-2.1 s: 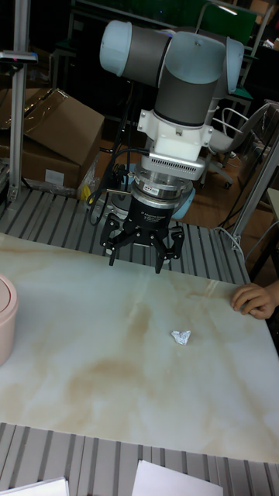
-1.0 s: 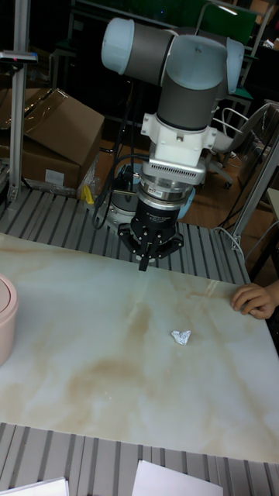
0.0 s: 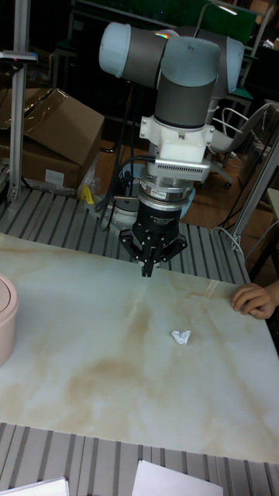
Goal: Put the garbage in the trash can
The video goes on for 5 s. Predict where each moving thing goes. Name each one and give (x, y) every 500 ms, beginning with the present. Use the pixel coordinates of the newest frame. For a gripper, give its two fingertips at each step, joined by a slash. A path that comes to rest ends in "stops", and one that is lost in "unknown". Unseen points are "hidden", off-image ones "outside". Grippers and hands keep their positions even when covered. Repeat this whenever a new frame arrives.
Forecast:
crumpled white paper ball: (181, 337) (181, 337) (181, 337) (181, 337) (181, 337) (181, 337) (181, 337) (181, 337) (181, 337) (181, 337) (178, 331)
black two-finger gripper: (144, 276)/(149, 276) (153, 282)/(173, 282) (156, 286)/(179, 285) (161, 293)/(187, 293) (167, 311)/(194, 310) (171, 322)/(198, 322) (171, 325)/(198, 326) (170, 329)/(197, 329) (171, 333)/(196, 334) (173, 339)/(195, 340) (173, 333)/(189, 334)

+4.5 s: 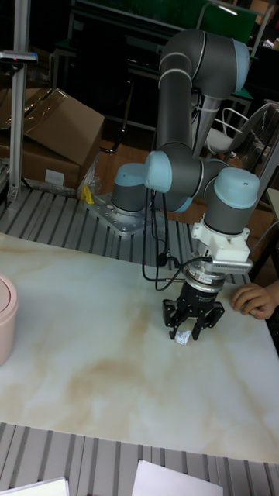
crumpled white paper ball: (181, 337) (178, 331) (175, 326) (168, 320) (147, 308) (124, 300) (100, 291) (81, 286) (58, 286) (34, 285) (14, 293)
black two-finger gripper: (173, 339)/(195, 340) (173, 333)/(189, 334) (174, 328)/(183, 328) (169, 322)/(174, 322) (148, 310)/(154, 310) (124, 302)/(130, 302) (100, 294)/(107, 294) (81, 289)/(88, 288) (58, 288)/(65, 288) (34, 288)/(42, 288) (14, 296)/(22, 296)

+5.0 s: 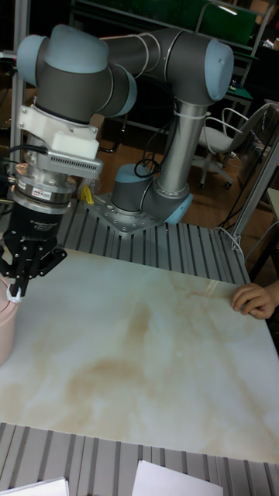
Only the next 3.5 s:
crumpled white paper ball: (14, 293) (8, 295) (2, 297) hidden hidden hidden hidden hidden
black two-finger gripper: (14, 296)/(22, 296) (7, 297)/(15, 297) (0, 299)/(7, 298) (0, 290)/(21, 287) (0, 283)/(31, 278) (8, 281)/(49, 275) (37, 280)/(69, 275) (85, 280)/(88, 280)

